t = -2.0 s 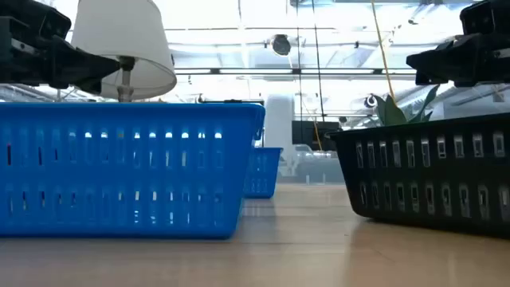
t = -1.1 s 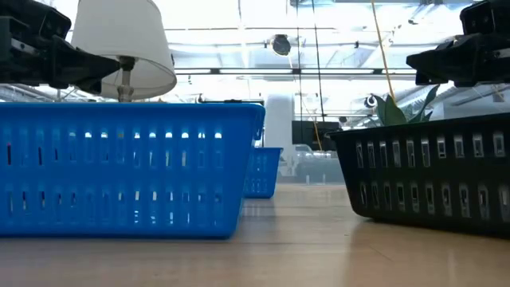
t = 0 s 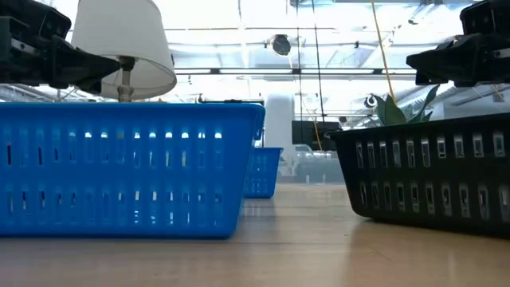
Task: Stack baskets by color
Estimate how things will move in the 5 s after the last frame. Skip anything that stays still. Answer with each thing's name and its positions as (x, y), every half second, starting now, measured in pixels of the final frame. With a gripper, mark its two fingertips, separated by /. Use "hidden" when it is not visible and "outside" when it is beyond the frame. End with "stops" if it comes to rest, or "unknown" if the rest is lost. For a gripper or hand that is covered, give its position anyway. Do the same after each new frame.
robot's left gripper: (119, 67)/(116, 65) (119, 67)/(116, 65) (119, 67)/(116, 65) (119, 67)/(116, 65) (119, 67)/(116, 65) (119, 67)/(116, 65) (118, 67)/(117, 66) (118, 66)/(117, 66) (110, 34)/(110, 34) outside outside
robot's right gripper: (410, 61)/(410, 61) (410, 61)/(410, 61) (410, 61)/(410, 61) (410, 61)/(410, 61) (415, 58)/(415, 58) (409, 7)/(409, 7) outside outside outside outside (346, 3)/(346, 3)

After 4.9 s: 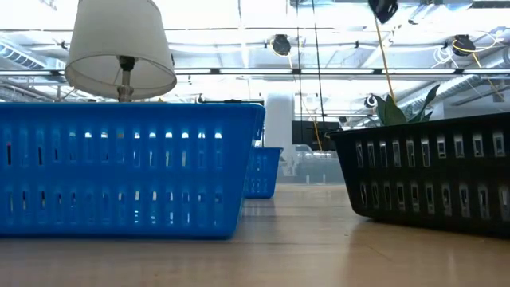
clear plastic bin: hidden hidden hidden hidden hidden (214, 104) (237, 76) (252, 58) (253, 55) (256, 58) (274, 66)
robot's left gripper: outside (184, 52)/(183, 52) (190, 130)/(184, 133) (200, 150)/(195, 154) (205, 145)/(205, 145) (238, 67)/(238, 67) (254, 33)/(254, 33) (281, 34)/(281, 34) (282, 28)/(282, 28) (285, 27)/(285, 27) (287, 29)/(288, 31)
robot's right gripper: outside (359, 18)/(359, 18) (361, 13)/(361, 13) (365, 2)/(365, 2) outside (325, 2)/(325, 2) (289, 4)/(289, 8) (278, 4)/(283, 14) outside/(285, 13) (280, 5)/(285, 17) (281, 12)/(284, 19)

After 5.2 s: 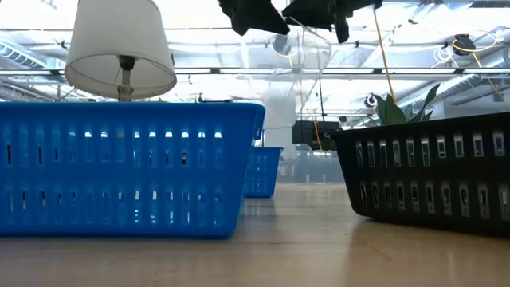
clear plastic bin: (284, 70) (269, 66) (267, 65) (262, 66) (265, 66) (265, 66) (265, 67) (261, 69) (262, 67) (263, 65) (269, 65)
robot's left gripper: (286, 29)/(288, 31) (275, 12)/(277, 18) (214, 64)/(205, 76) (231, 94)/(218, 112) (233, 101)/(222, 118) (231, 111)/(229, 115) (231, 110)/(230, 110) (223, 112)/(223, 112) (233, 79)/(233, 79) (243, 52)/(243, 52) (240, 50)/(239, 51)
robot's right gripper: (282, 14)/(284, 20) (282, 16)/(284, 20) (282, 17)/(284, 21) (280, 10)/(282, 15) (280, 10)/(282, 15) (280, 10)/(282, 15) (280, 9)/(282, 15) outside/(290, 14) outside (290, 7)/(278, 16) (284, 48)/(275, 51)

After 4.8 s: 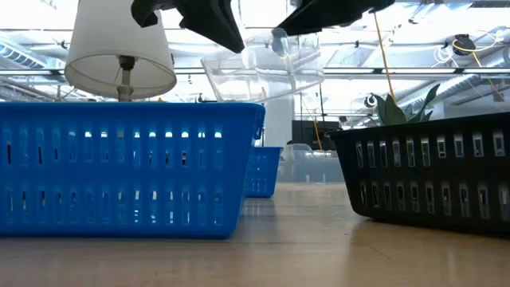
clear plastic bin: (263, 64) (278, 67) (293, 67) (301, 58) (288, 49) (262, 48) (248, 52) (230, 44) (209, 28) (159, 8) (110, 1)
robot's left gripper: (240, 50)/(239, 51) (241, 49)/(241, 50) (252, 38)/(248, 40) outside outside (272, 25)/(268, 12) (269, 55)/(264, 51) (262, 49)/(262, 49) (239, 22)/(239, 22) outside outside
robot's right gripper: (285, 32)/(272, 39) (282, 49)/(278, 51) (283, 47)/(282, 47) (291, 35)/(291, 35) (346, 24)/(346, 24) (321, 21)/(321, 21) (311, 33)/(311, 33) (304, 33)/(303, 32) outside outside outside

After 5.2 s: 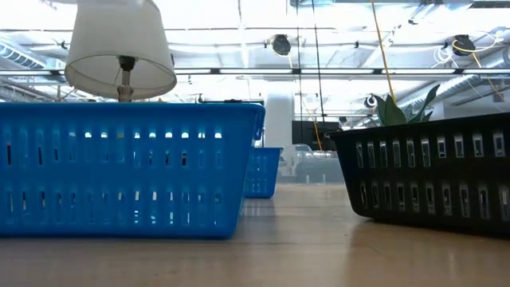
clear plastic bin: (96, 0) hidden hidden hidden hidden hidden hidden (0, 70) (0, 79) (0, 93) (0, 108)

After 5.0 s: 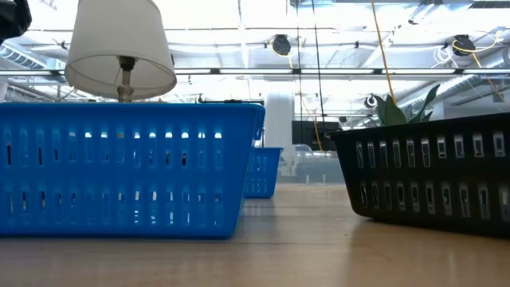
small black slotted basket: hidden hidden hidden hidden hidden hidden hidden hidden hidden (98, 120) (131, 91)
robot's left gripper: outside (100, 8)/(94, 0) outside (150, 40)/(150, 34) (100, 90)/(106, 89) (82, 129)/(89, 135) (99, 144)/(104, 149) (79, 158)/(80, 161) (71, 149)/(71, 150) (95, 93)/(94, 93) (136, 69)/(135, 69)

